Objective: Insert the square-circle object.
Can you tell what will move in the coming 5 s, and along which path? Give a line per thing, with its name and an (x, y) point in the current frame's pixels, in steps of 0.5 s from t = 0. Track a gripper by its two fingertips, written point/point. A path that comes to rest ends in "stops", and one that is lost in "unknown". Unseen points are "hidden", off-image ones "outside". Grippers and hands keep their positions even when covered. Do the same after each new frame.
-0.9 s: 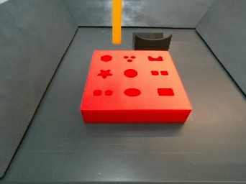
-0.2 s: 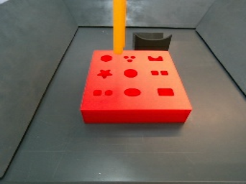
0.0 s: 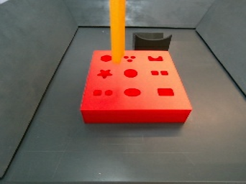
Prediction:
orange two-pronged peg: (118, 22) (113, 48) (110, 56) (107, 54) (105, 53) (103, 57) (101, 61) (100, 68) (100, 79) (102, 87) (102, 91)
red block with shaped holes: (134, 85) (134, 85) (134, 85) (134, 85) (134, 85) (134, 85) (134, 85) (133, 85) (132, 87) (134, 89) (135, 90)
gripper: outside (123, 32)/(104, 26) (116, 42)/(104, 34) (109, 43)/(105, 33) (104, 39)/(106, 30) (100, 42)/(103, 33) (97, 48)/(101, 39) (96, 56)/(99, 46) (98, 70)/(101, 60) (98, 81)/(100, 69) (102, 80)/(104, 68)

